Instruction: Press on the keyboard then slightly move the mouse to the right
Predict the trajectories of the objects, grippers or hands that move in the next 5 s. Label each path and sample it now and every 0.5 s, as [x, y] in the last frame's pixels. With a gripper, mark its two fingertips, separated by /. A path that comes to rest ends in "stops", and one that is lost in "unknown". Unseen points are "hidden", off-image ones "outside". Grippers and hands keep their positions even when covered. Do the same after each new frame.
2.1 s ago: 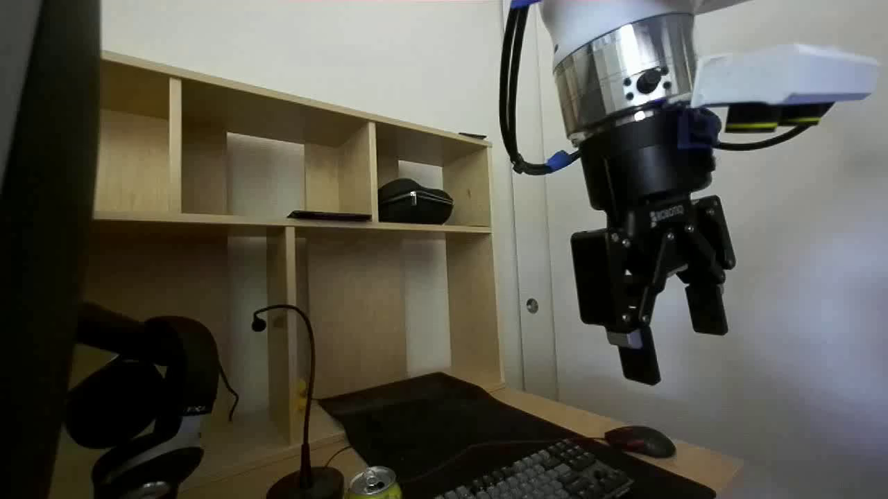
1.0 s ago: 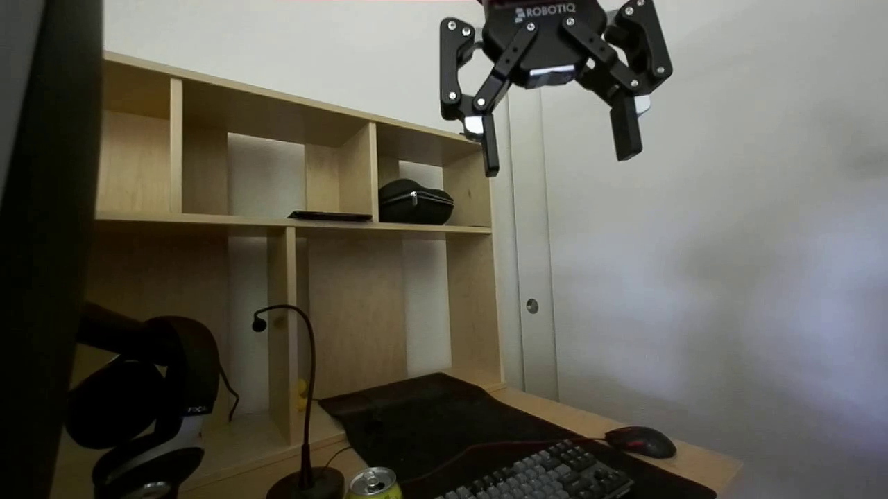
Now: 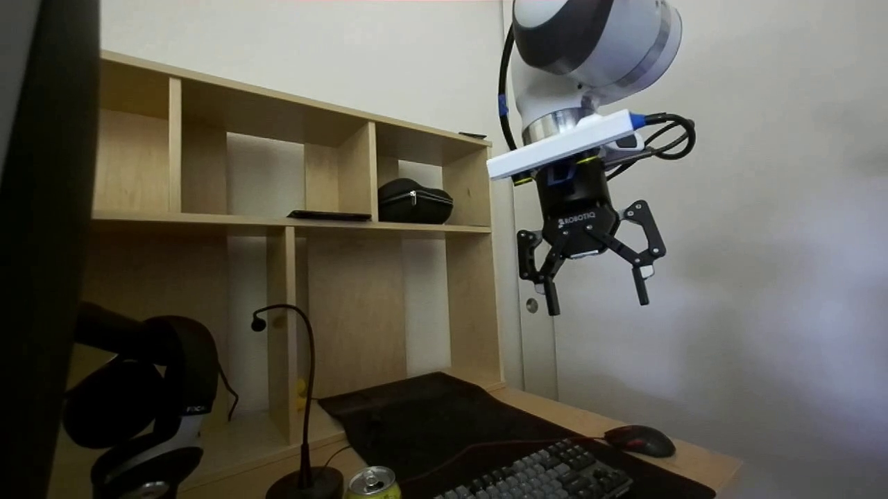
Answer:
gripper: [638, 304]/[557, 313] [580, 329]/[523, 327] [594, 289]/[539, 297] [600, 295]/[544, 306] [584, 372]/[515, 384] [590, 391]/[515, 402] [590, 479]/[512, 480] [589, 490]/[510, 488] [584, 492]/[505, 487] stops

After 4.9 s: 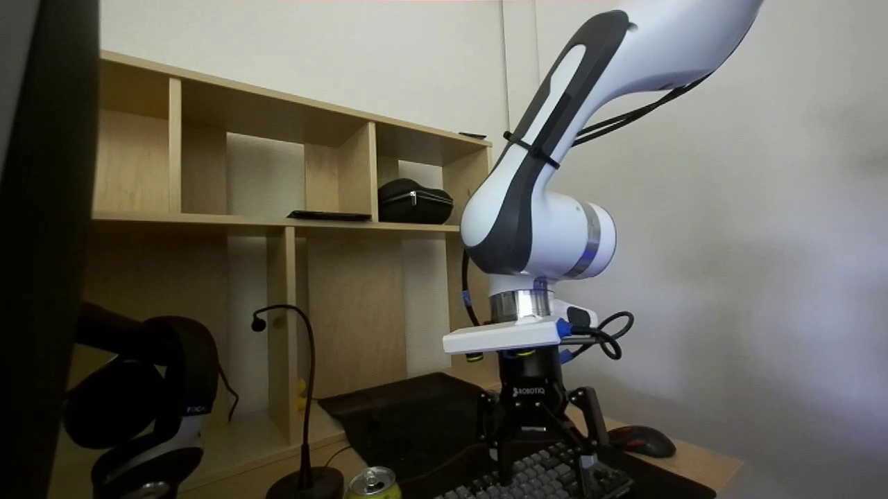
gripper: [581, 492]/[508, 482] [579, 495]/[511, 483] outside/[514, 498] outside outside [564, 476]/[512, 469] [549, 460]/[500, 452] outside outside outside outside

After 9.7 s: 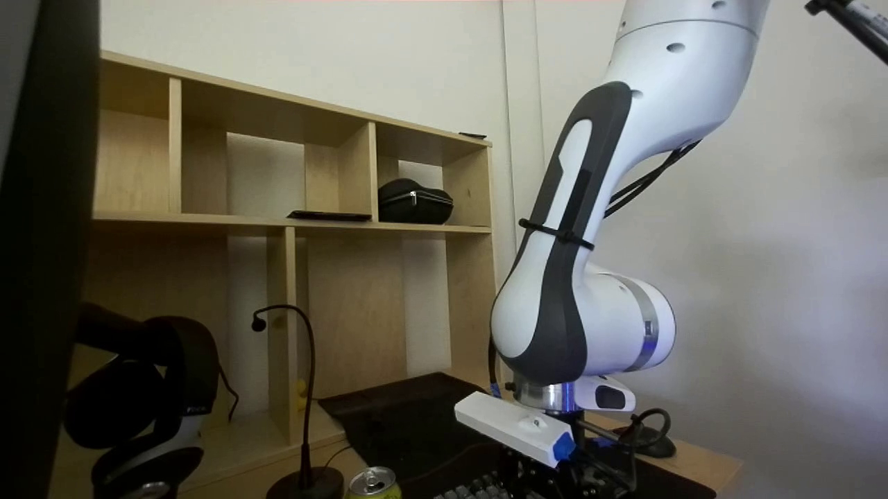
gripper: outside outside outside outside outside outside [678, 463]/[615, 433] [642, 455]/[599, 424] [600, 428]/[579, 402] [566, 423]/[547, 398] [499, 411]/[480, 385]

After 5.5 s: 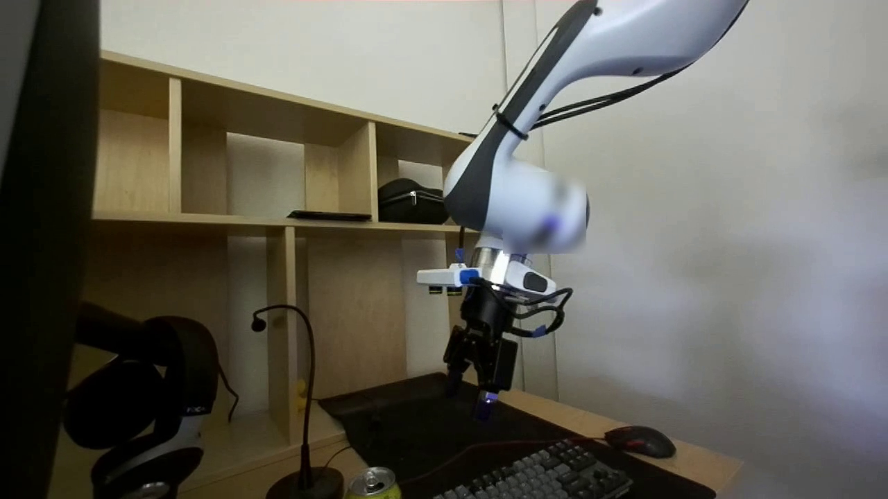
gripper: [480, 419]/[451, 398] [459, 421]/[433, 403] [432, 487]/[406, 461] [411, 495]/[391, 464] outside/[385, 468] outside/[385, 469] outside/[385, 469] outside/[388, 473] outside/[390, 480] [394, 478]/[383, 445] [459, 397]/[452, 373]

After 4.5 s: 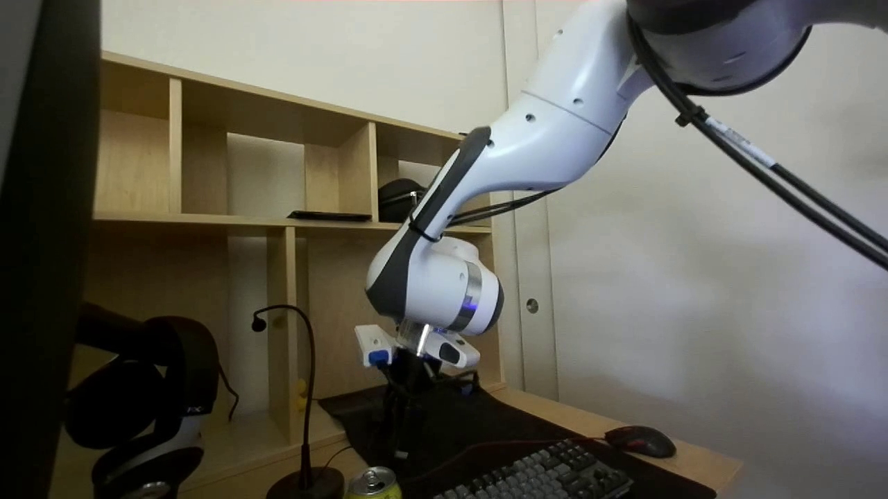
gripper: [394, 470]/[383, 438] [465, 396]/[458, 373] [480, 391]/[477, 368] [575, 377]/[574, 357] [581, 393]/[588, 374] [588, 408]/[601, 390] [598, 430]/[623, 420] [594, 429]/[625, 422] [590, 420]/[629, 422] [575, 430]/[616, 434] [577, 429]/[618, 434]

